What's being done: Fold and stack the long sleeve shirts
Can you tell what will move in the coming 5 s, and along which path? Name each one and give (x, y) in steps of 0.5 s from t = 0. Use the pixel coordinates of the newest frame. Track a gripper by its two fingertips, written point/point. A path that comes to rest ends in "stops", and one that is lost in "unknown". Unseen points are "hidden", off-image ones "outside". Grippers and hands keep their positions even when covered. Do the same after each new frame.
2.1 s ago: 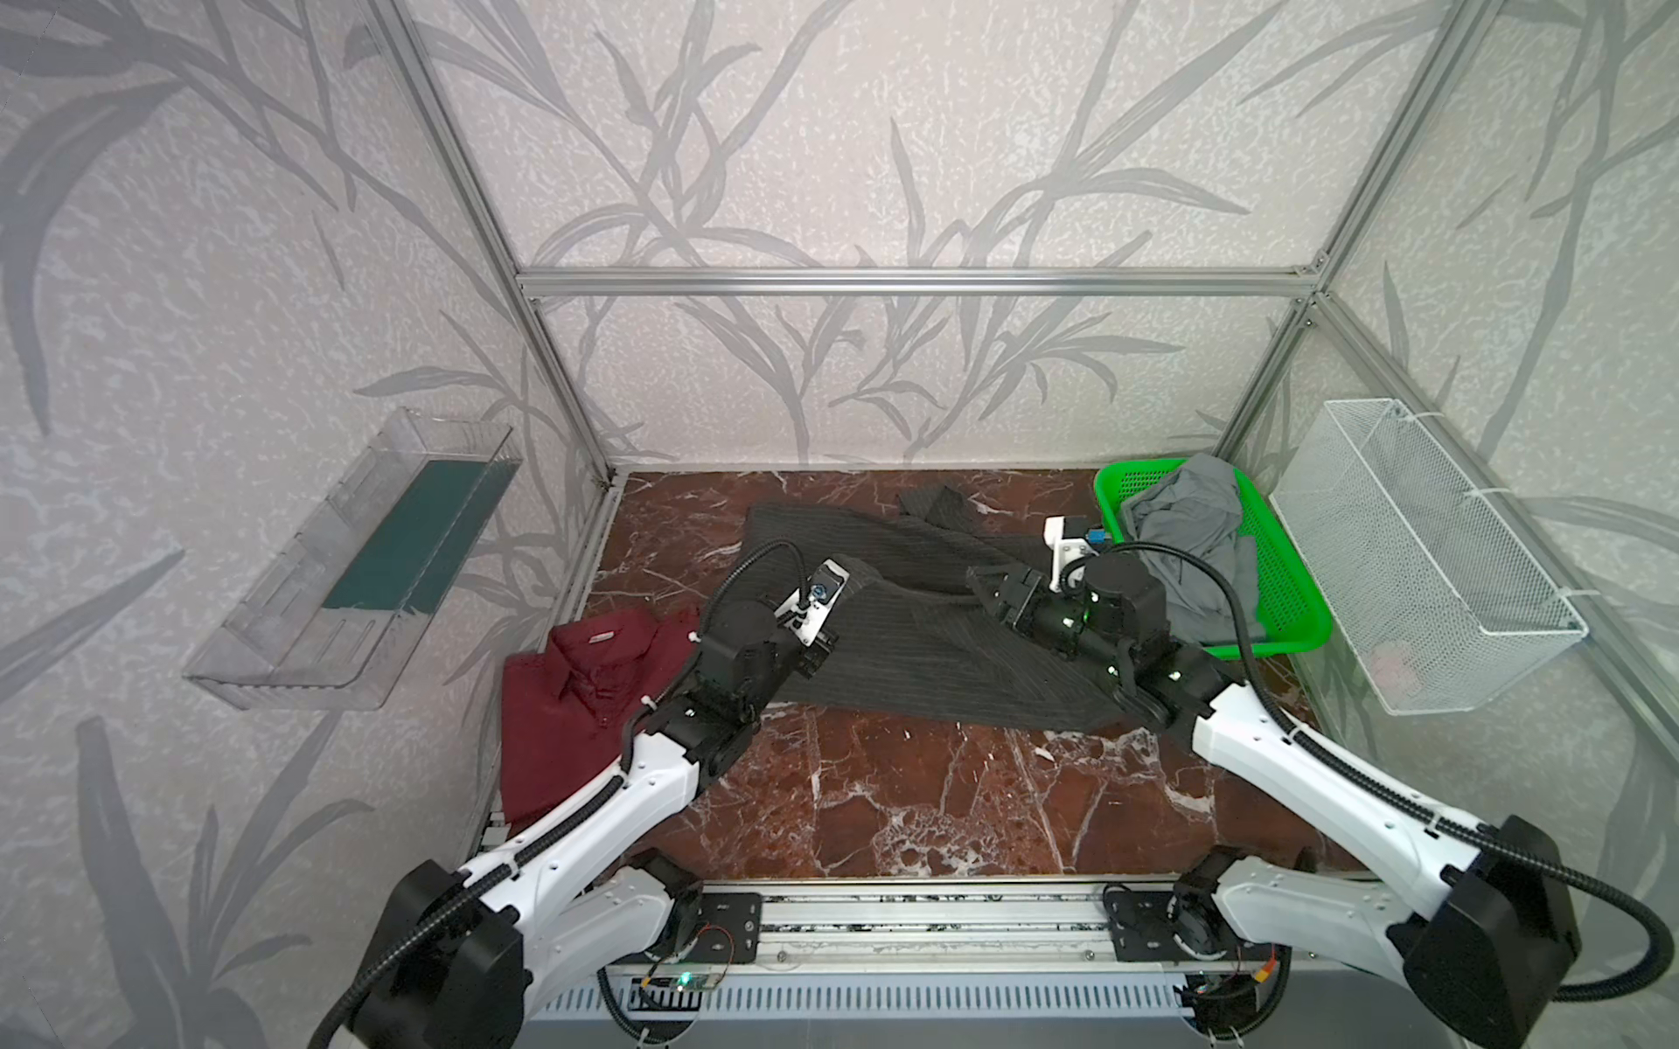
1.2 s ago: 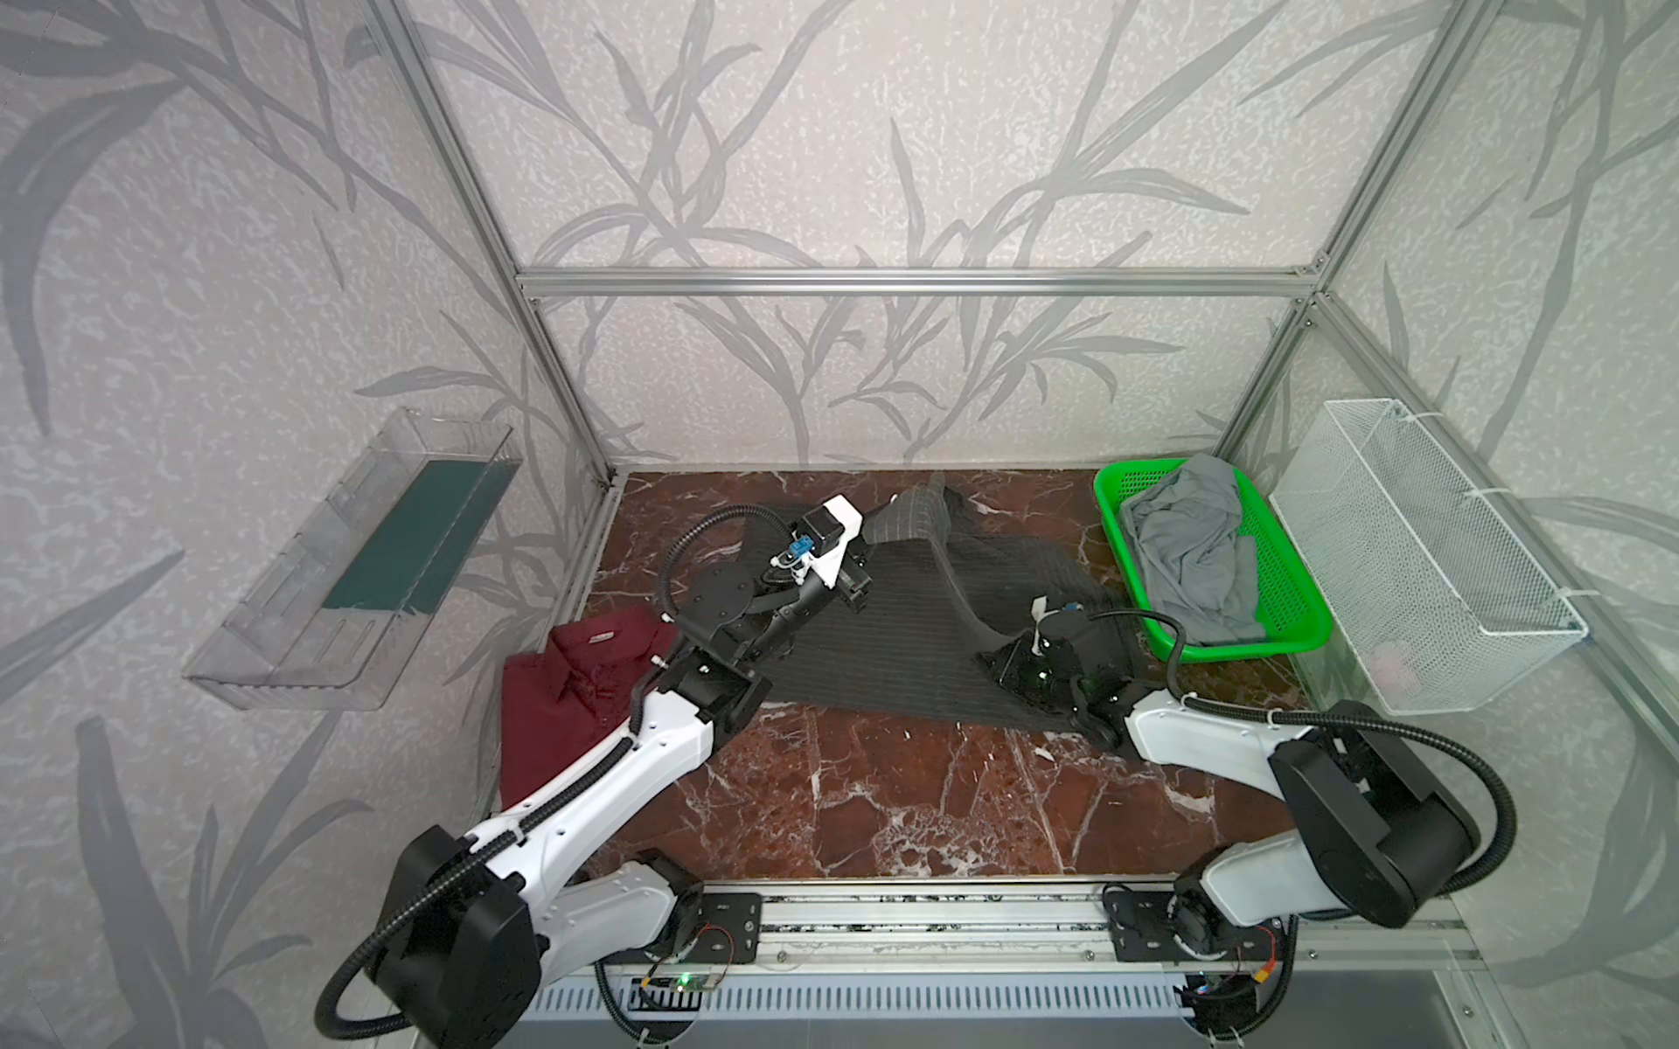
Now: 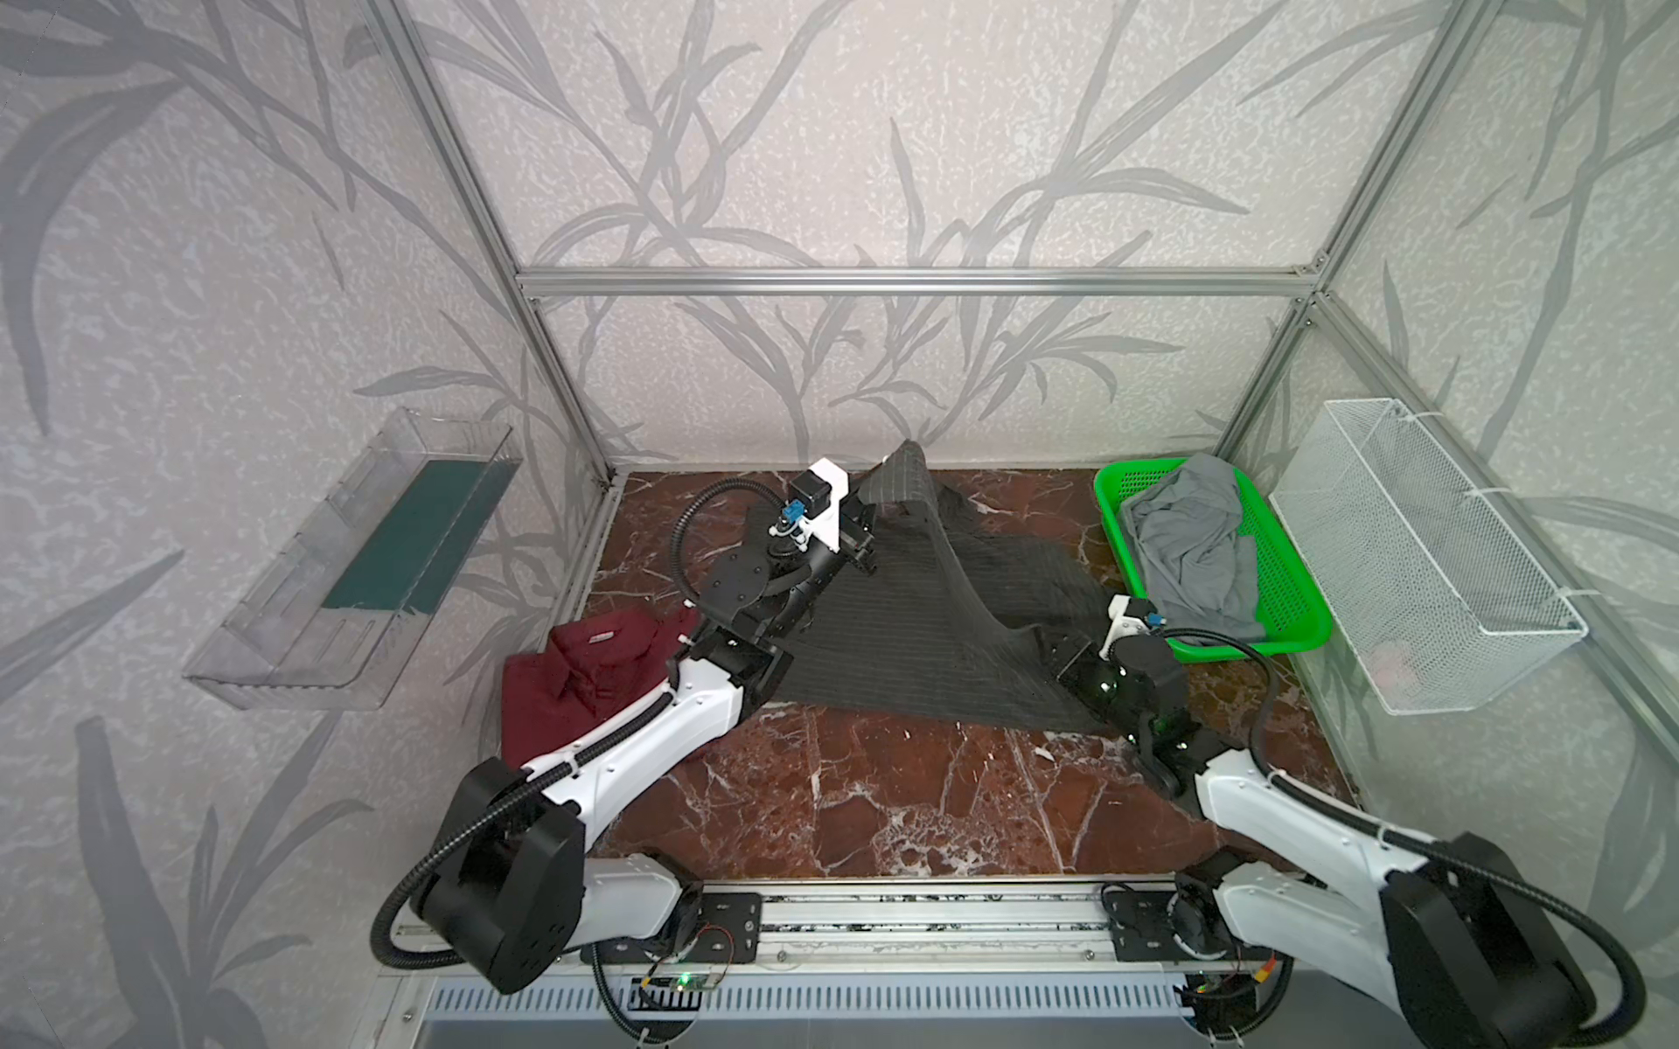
left gripper: (868, 498)/(876, 504) (836, 518)/(843, 524) (803, 538)/(811, 545) (773, 562)/(784, 575) (746, 589)/(763, 612) (719, 616)/(741, 649) (708, 627)/(732, 663) stops
right gripper: (1044, 640)/(1047, 650) (1034, 646)/(1037, 657) (1024, 653)/(1027, 663) (994, 649)/(997, 660) (949, 639)/(953, 649) (905, 628)/(909, 639) (885, 619)/(889, 630) (881, 611)/(884, 621) (861, 609)/(864, 619) (818, 617)/(821, 627) (773, 660)/(777, 670)

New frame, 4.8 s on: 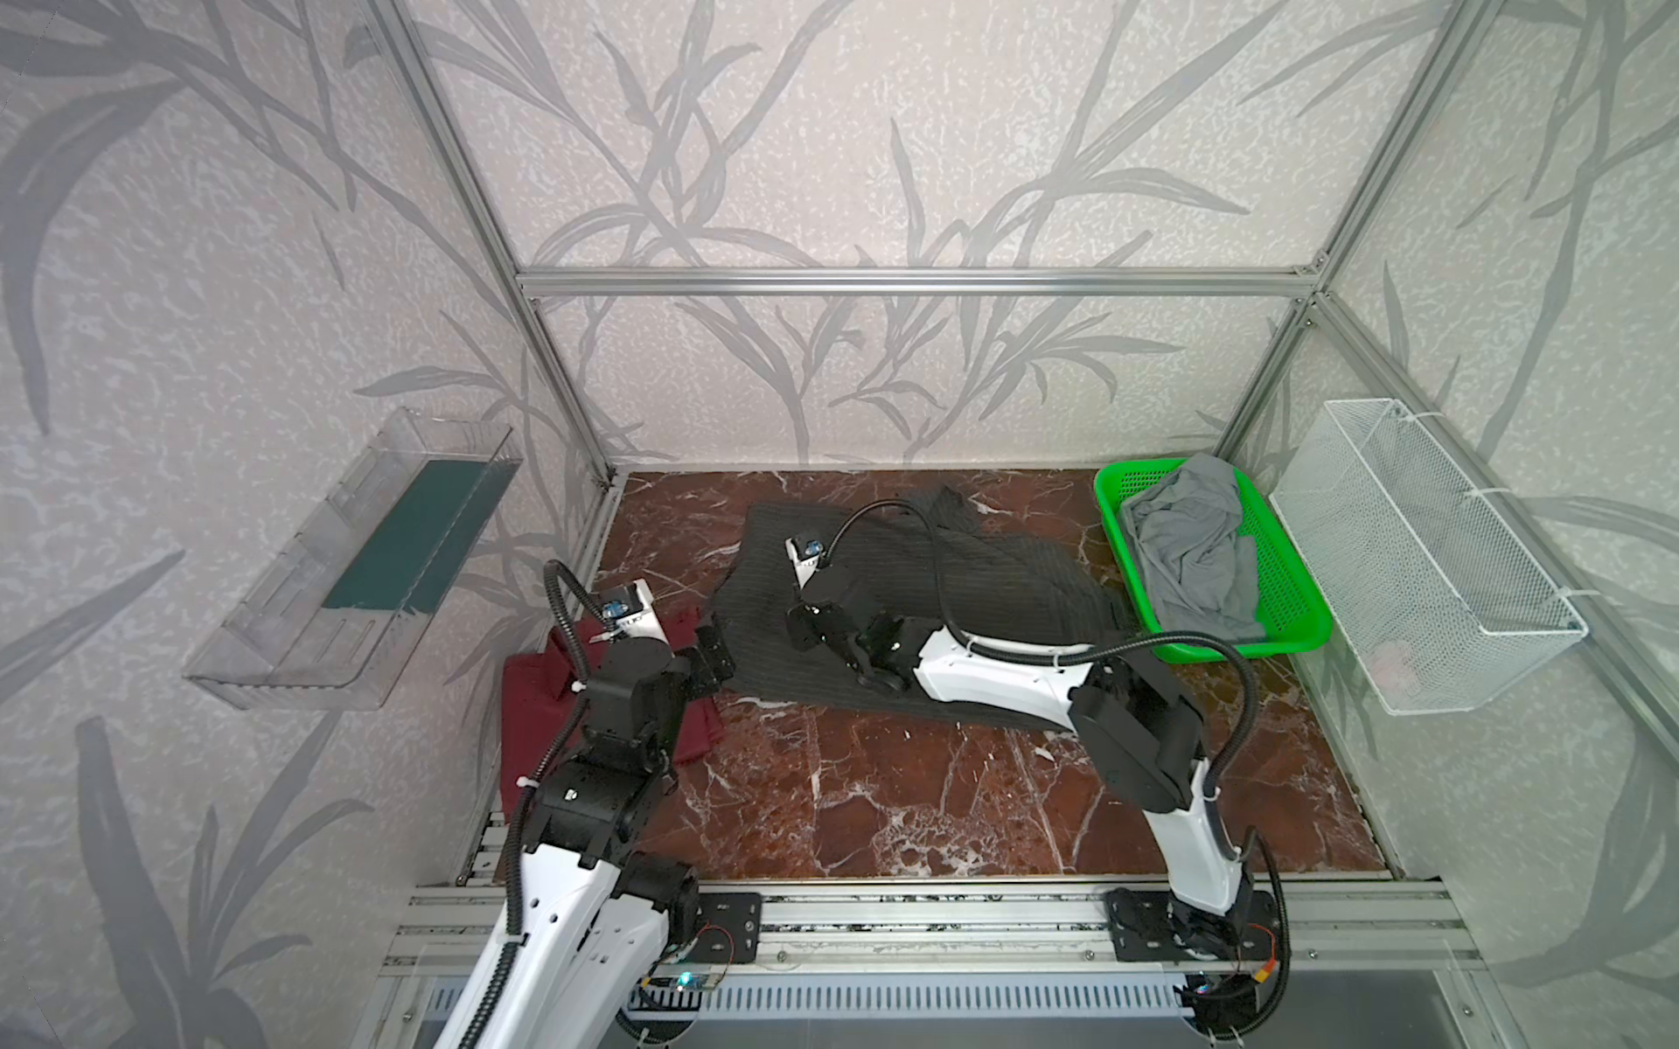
left gripper: (708, 627)/(732, 663) (704, 628)/(726, 665) (704, 631)/(727, 667) (729, 641)/(748, 675) (757, 651)/(772, 684) (766, 653)/(779, 682) (767, 653)/(778, 675) (768, 653)/(777, 668) (756, 656)/(763, 666) (727, 677)/(735, 689) (732, 661)/(740, 689)
right gripper: (792, 622)/(795, 632) (758, 688)/(764, 700) (768, 684)/(775, 708) (833, 642)/(844, 678) (898, 621)/(919, 660) (921, 640)/(942, 679) (952, 650)/(967, 683) (983, 660)/(992, 687) (1002, 667)/(1007, 690) (1001, 669)/(1006, 690) (984, 642)/(991, 666)

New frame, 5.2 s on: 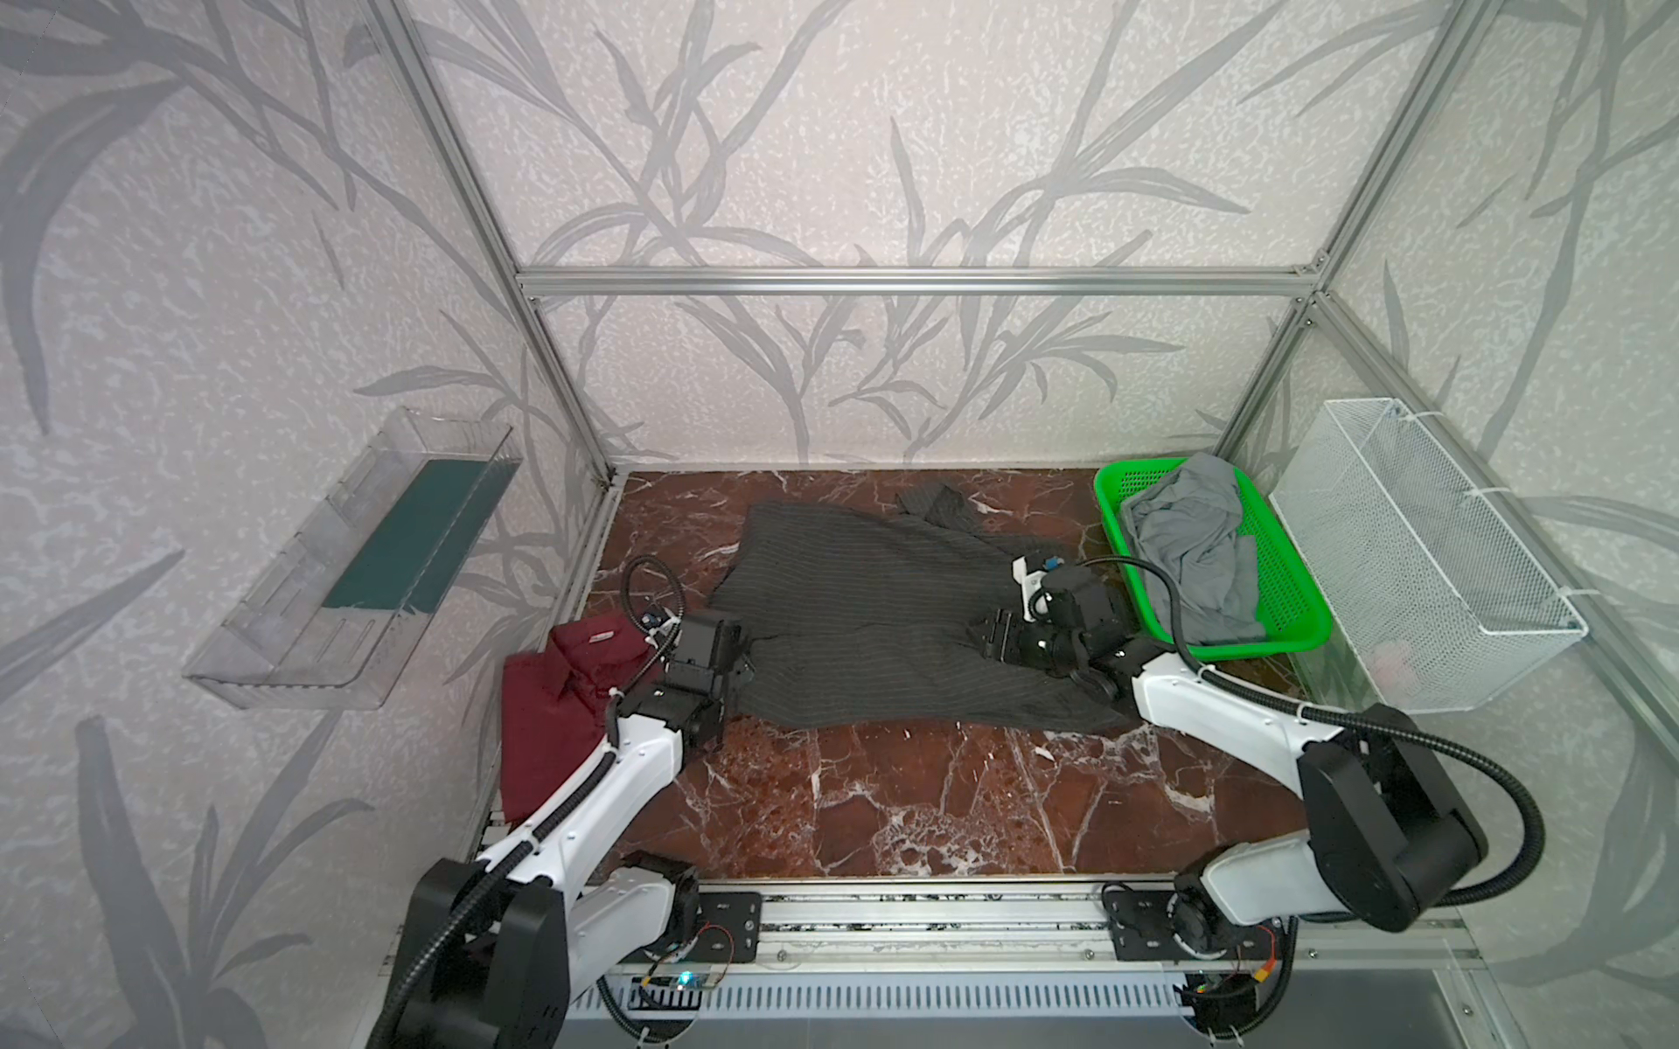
left gripper: (742, 643)/(750, 679) (766, 657)/(774, 683) (759, 655)/(766, 682) (715, 631)/(730, 660) (681, 628)/(705, 656) (672, 627)/(698, 656) (672, 627)/(698, 656) (672, 626)/(698, 656) (672, 625)/(698, 656) (674, 624)/(701, 656) (729, 637)/(745, 666)
right gripper: (973, 624)/(981, 650) (963, 644)/(971, 670) (938, 655)/(946, 681) (827, 685)/(840, 711) (778, 700)/(791, 724) (764, 701)/(775, 722) (768, 698)/(774, 713) (769, 680)/(773, 693) (764, 663)/(768, 677) (761, 650)/(766, 669) (792, 637)/(798, 669)

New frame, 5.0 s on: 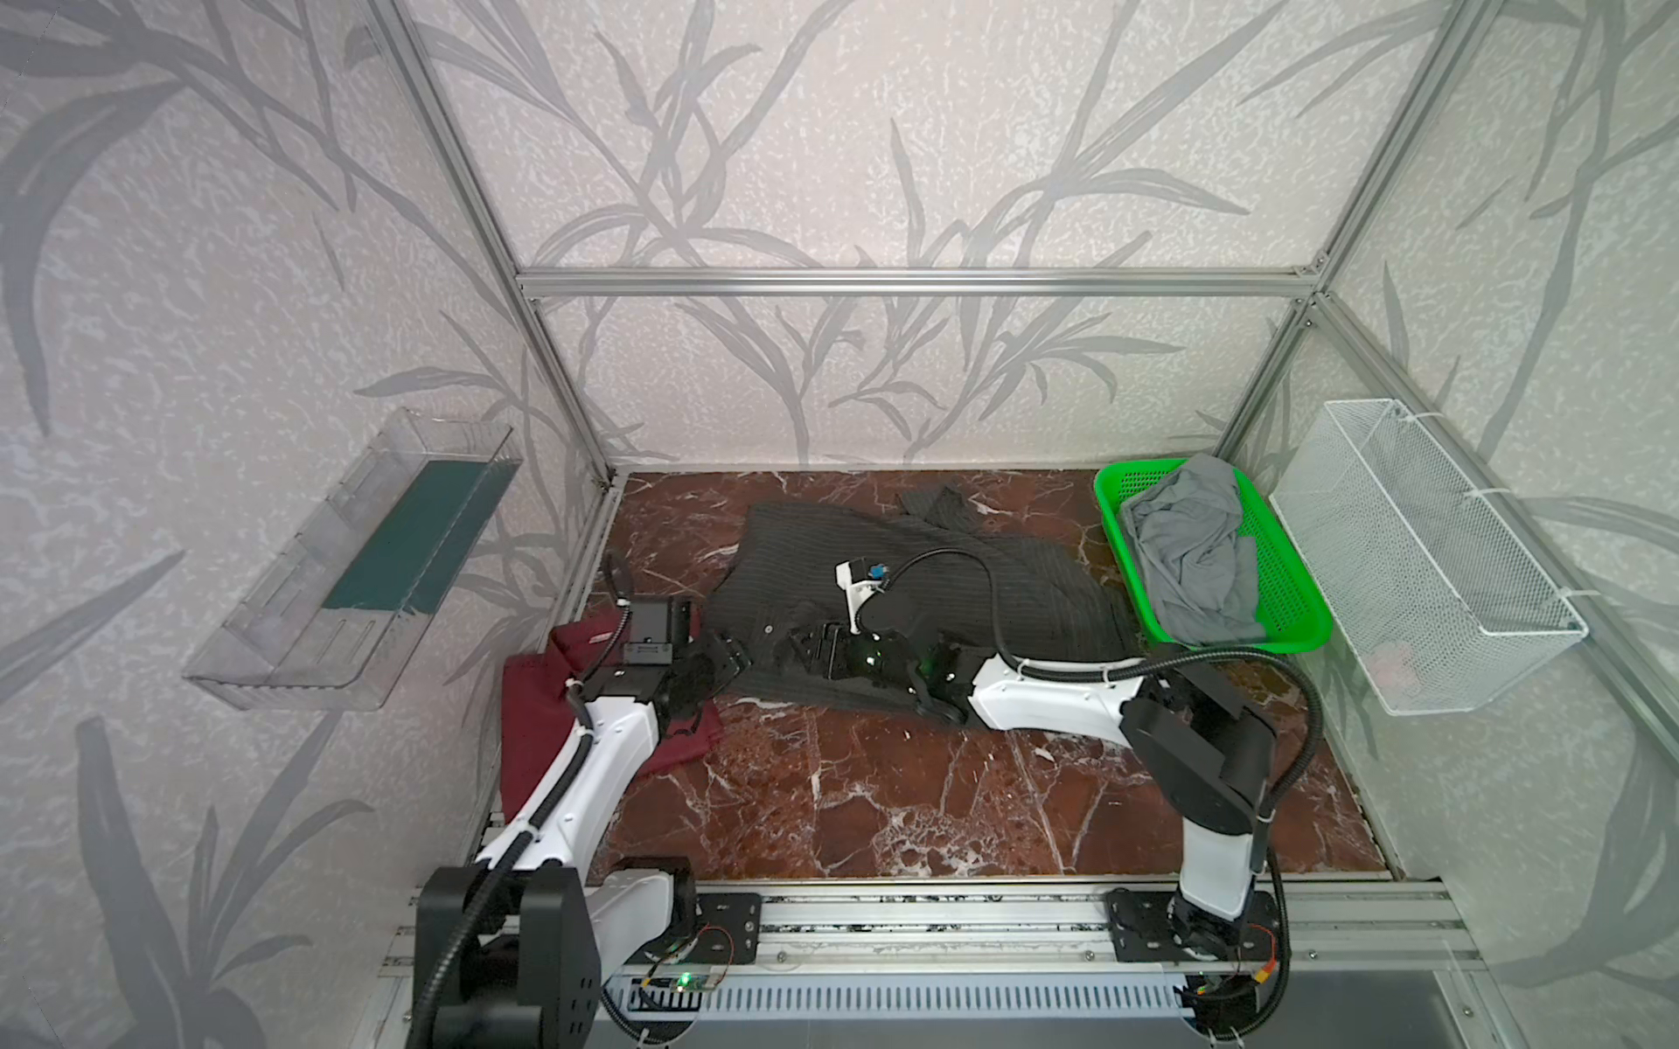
dark grey striped shirt: (926, 619) (931, 619) (933, 615) (933, 614) (939, 630) (946, 646) stops
left gripper: (729, 637)/(745, 666) (777, 637)/(784, 663) (781, 641)/(786, 661) (774, 665)/(777, 684) (799, 659)/(804, 681) (824, 654)/(831, 678) (855, 658)/(855, 682) (862, 639)/(859, 662) (870, 620)/(862, 641) (854, 623)/(845, 645) (832, 631)/(823, 654)
right gripper: (792, 637)/(798, 669) (866, 608)/(876, 648) (914, 649)/(925, 683) (983, 656)/(988, 682) (1004, 672)/(1010, 698) (1026, 688)/(1031, 714) (1039, 698)/(1044, 724) (1040, 712)/(1045, 738) (1041, 726)/(1046, 752) stops

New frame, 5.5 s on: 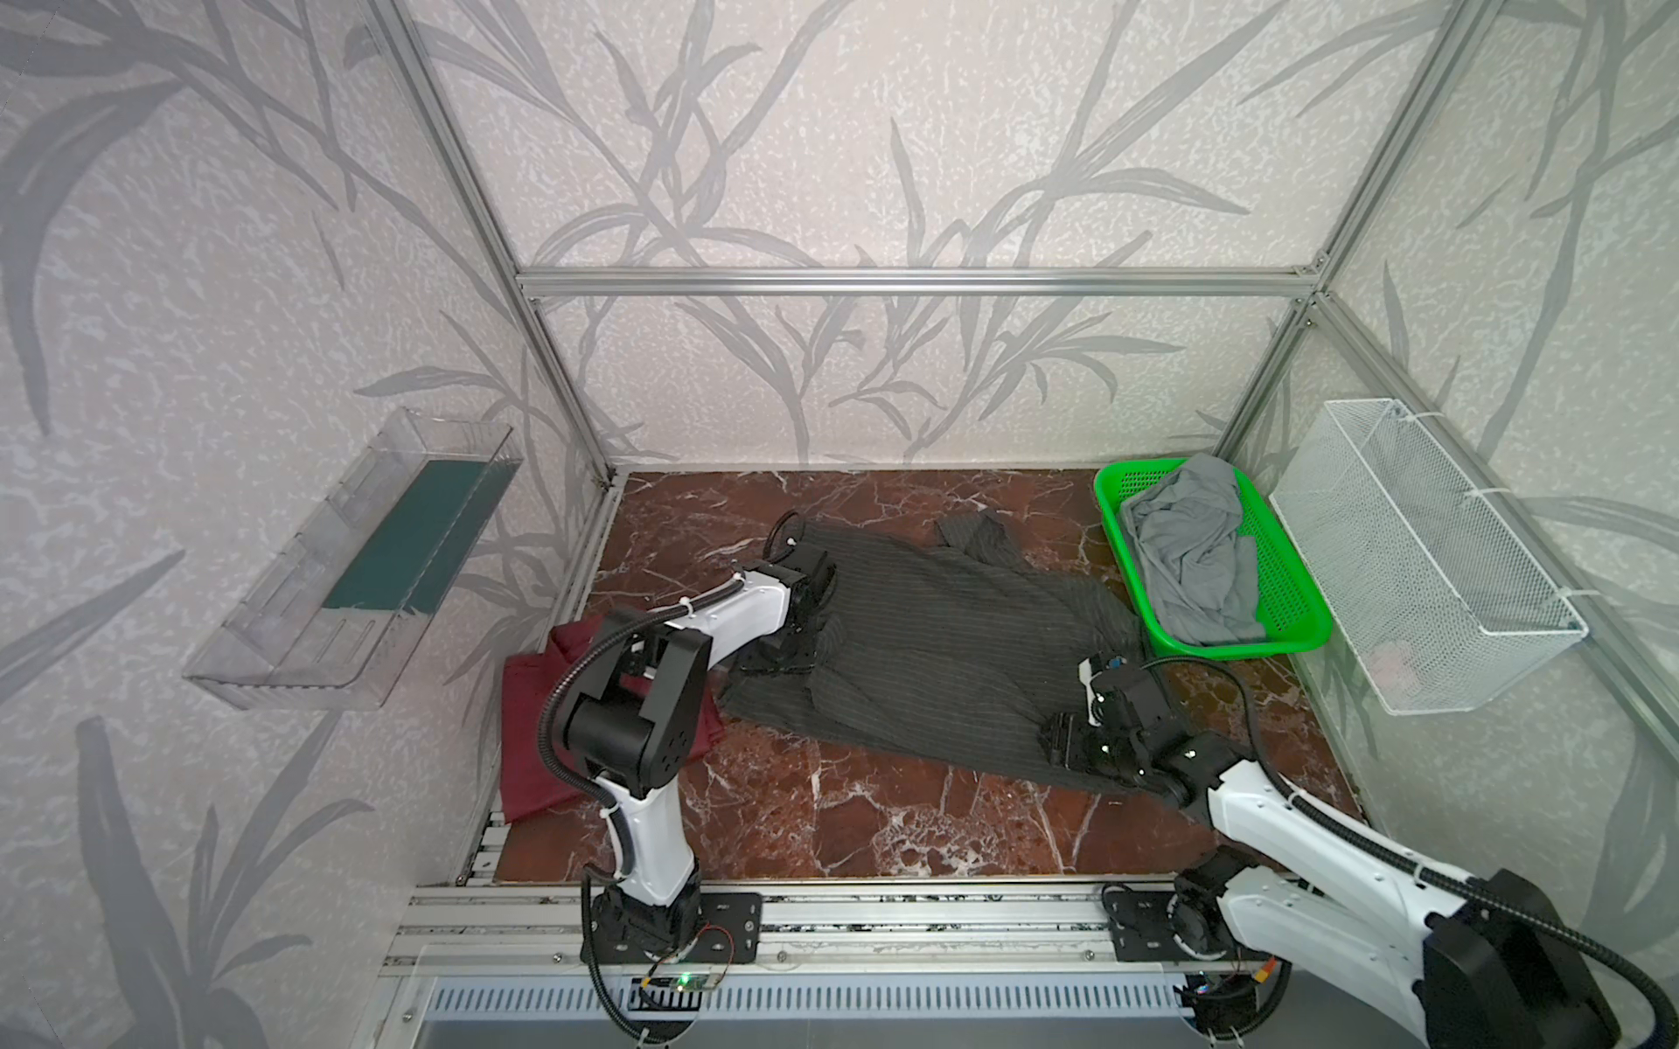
left gripper: (811, 640)/(800, 663) (816, 635)/(805, 658) (816, 632)/(805, 656) (814, 632)/(803, 656) (811, 626)/(801, 649) (811, 622)/(800, 646) (813, 626)/(802, 649) (803, 622)/(791, 644) (790, 615)/(777, 636) (765, 606)/(749, 627) (765, 611)/(748, 632)

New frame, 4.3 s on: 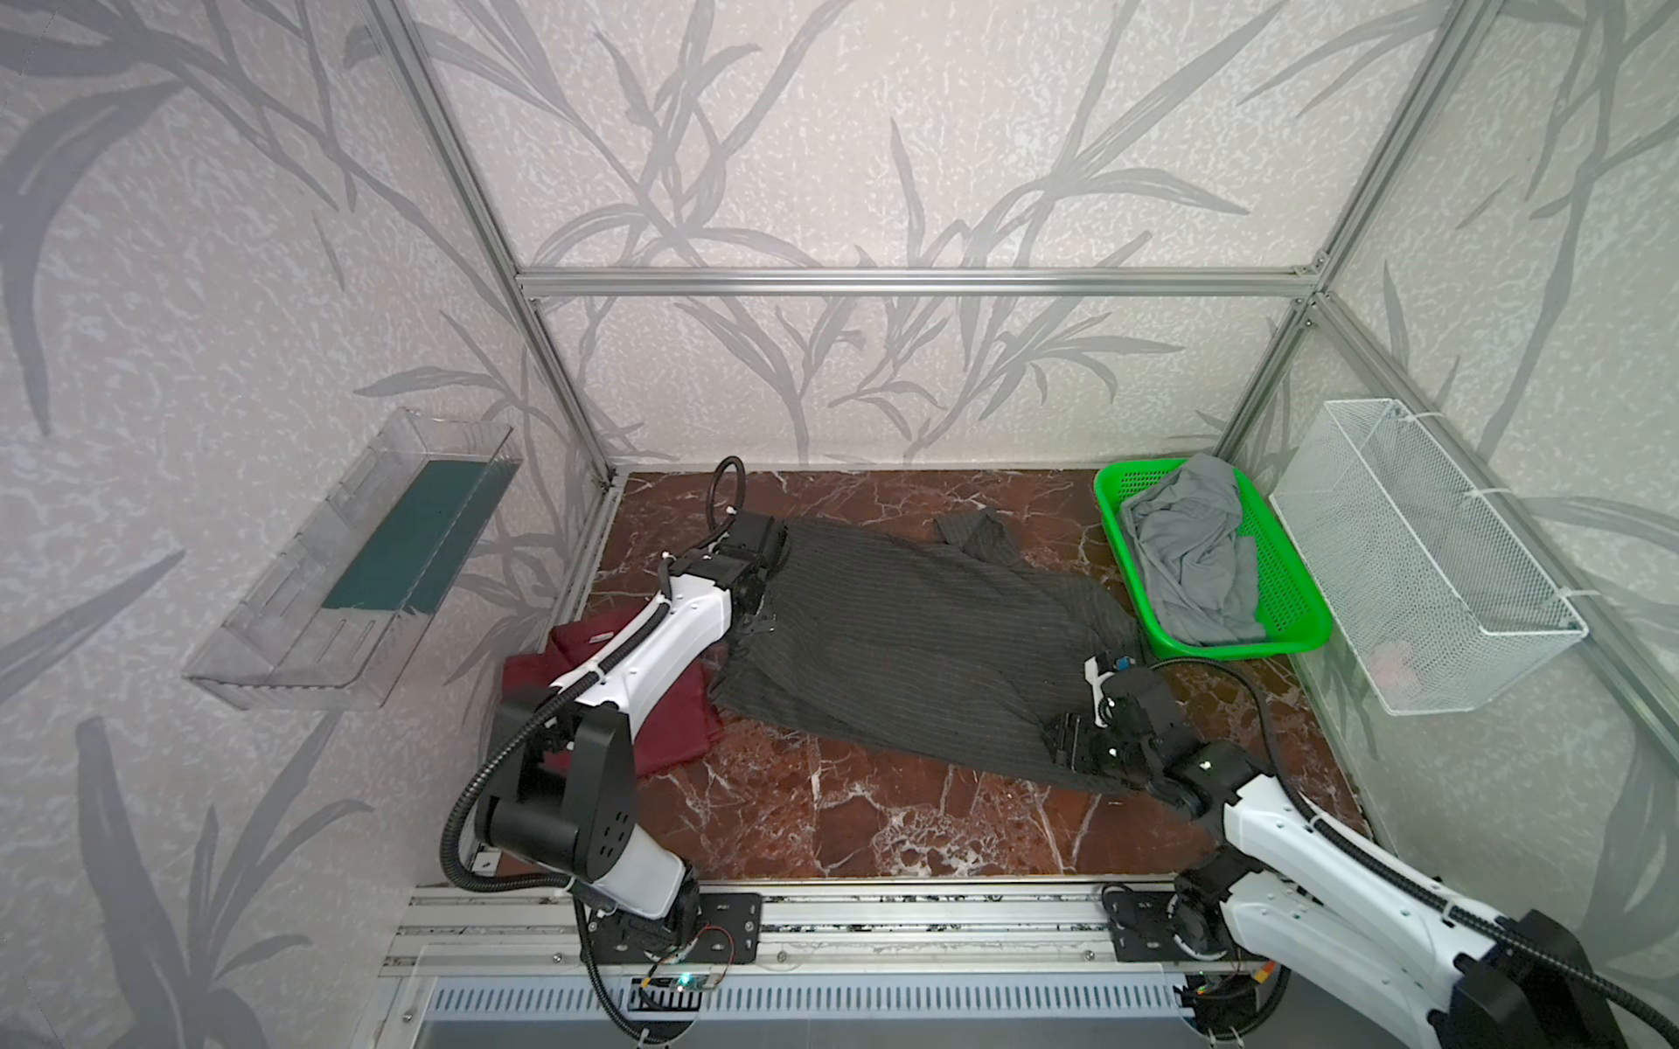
left gripper: (766, 606)/(750, 627) (763, 606)/(748, 627) (767, 619)/(750, 640) (784, 623)/(768, 644) (806, 658)/(789, 679) (800, 656)/(778, 676) (779, 613)/(751, 632) (770, 584)/(737, 602) stops
right gripper: (1049, 726)/(1055, 753) (1049, 729)/(1055, 755) (1051, 725)/(1056, 753) (1011, 707)/(1018, 735) (988, 712)/(996, 738) (985, 668)/(993, 692) (975, 575)/(982, 599) (966, 519)/(975, 540) (967, 522)/(976, 538) (979, 533)/(986, 544) (1007, 564)/(1013, 579)

